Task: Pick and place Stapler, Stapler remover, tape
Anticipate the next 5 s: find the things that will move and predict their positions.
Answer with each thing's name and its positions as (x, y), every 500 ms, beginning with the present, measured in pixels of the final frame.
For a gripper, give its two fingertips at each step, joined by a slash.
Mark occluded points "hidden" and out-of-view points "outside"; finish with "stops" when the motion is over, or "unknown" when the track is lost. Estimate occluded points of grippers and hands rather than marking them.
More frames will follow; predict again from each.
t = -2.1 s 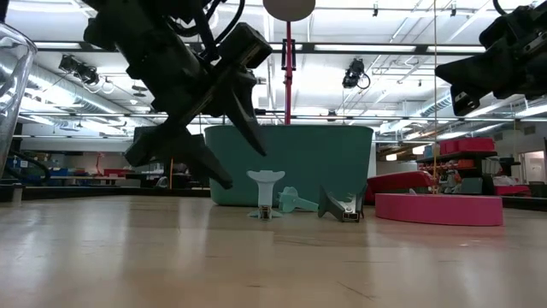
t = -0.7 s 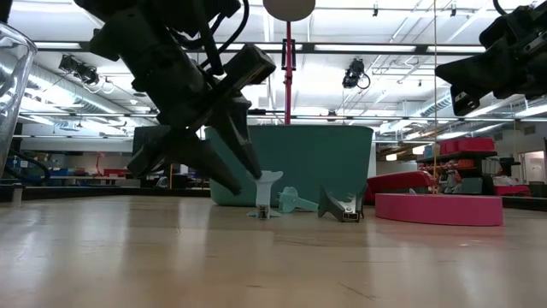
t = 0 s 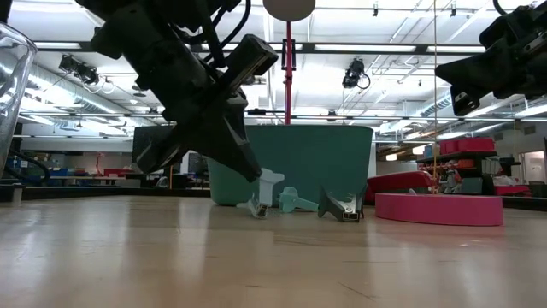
white staple remover: (263, 193) (296, 158) (367, 50) (387, 11) (388, 9) (389, 7) (388, 4) (388, 1) hidden (350, 0) (345, 1)
robot's left gripper: (256, 180)/(257, 180) (291, 141)/(291, 141) (361, 29)/(361, 29) (371, 6)/(371, 6) (372, 2)/(372, 2) outside outside outside outside outside outside
robot's right gripper: (436, 71)/(436, 72) (436, 71)/(436, 72) (436, 72)/(436, 72) (436, 71)/(436, 72) (436, 71)/(436, 72) (443, 11)/(442, 12) outside outside outside outside outside

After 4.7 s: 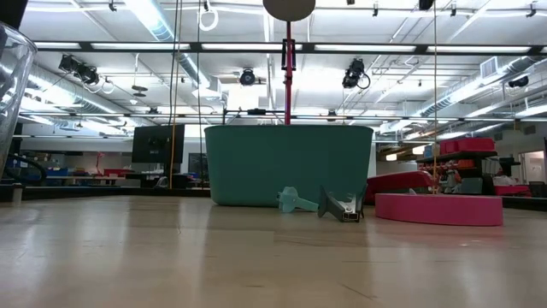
white staple remover: (350, 0) (342, 2) (340, 3) (339, 4) (337, 5) (337, 4) (339, 3) (350, 3) (362, 0) hidden hidden
robot's left gripper: outside outside outside outside outside (330, 3)/outside outside outside outside outside outside

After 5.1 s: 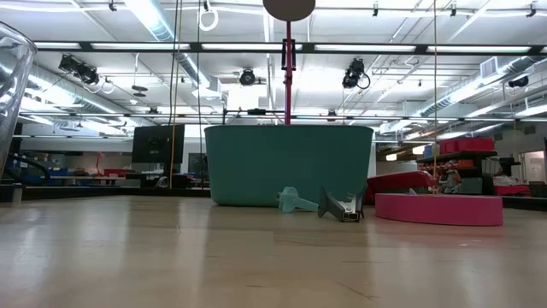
robot's right gripper: outside outside outside outside outside outside outside outside (502, 90)/(485, 102) (444, 114)/(448, 119) (450, 124)/(455, 125)

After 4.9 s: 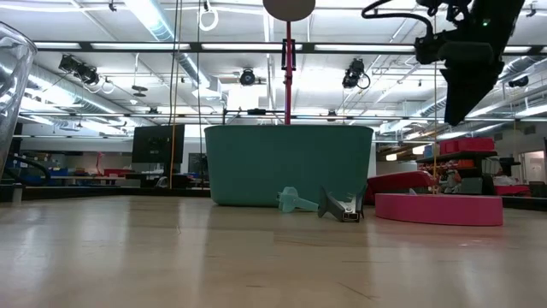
robot's right gripper: (446, 124)/(452, 126) (444, 118)/(451, 120) (419, 103)/(425, 111) (419, 141)/(424, 147) (421, 161)/(432, 168) (402, 173)/(417, 180) (402, 182)/(415, 186) (406, 184)/(412, 186) stops

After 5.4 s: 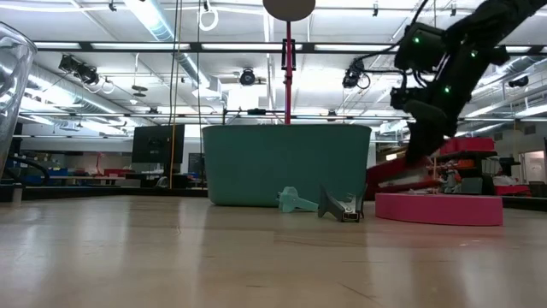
red stapler: (391, 178) (383, 150) (376, 123) (348, 97) (321, 90) (296, 96) (285, 113) (285, 132) hidden hidden hidden
robot's right gripper: (404, 165)/(408, 166) (403, 131)/(407, 130) (393, 108)/(397, 107) (366, 84)/(369, 88) (339, 76)/(341, 82) (322, 84)/(324, 90) (307, 97)/(309, 103) (305, 127)/(307, 132) (305, 143)/(307, 147) (301, 139)/(305, 145) (294, 117)/(300, 132)

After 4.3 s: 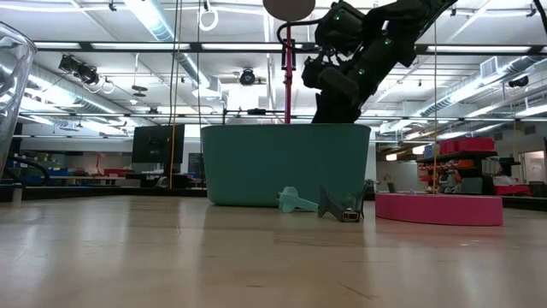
robot's right gripper: (303, 142)/(306, 146) (300, 137)/(307, 147) (298, 71)/(300, 92) (315, 33)/(313, 57) (355, 37)/(345, 63) (380, 37)/(366, 67) (404, 46)/(374, 64) (479, 79)/(427, 89) (514, 119)/(450, 123) (519, 147)/(453, 145) (513, 139)/(448, 137)

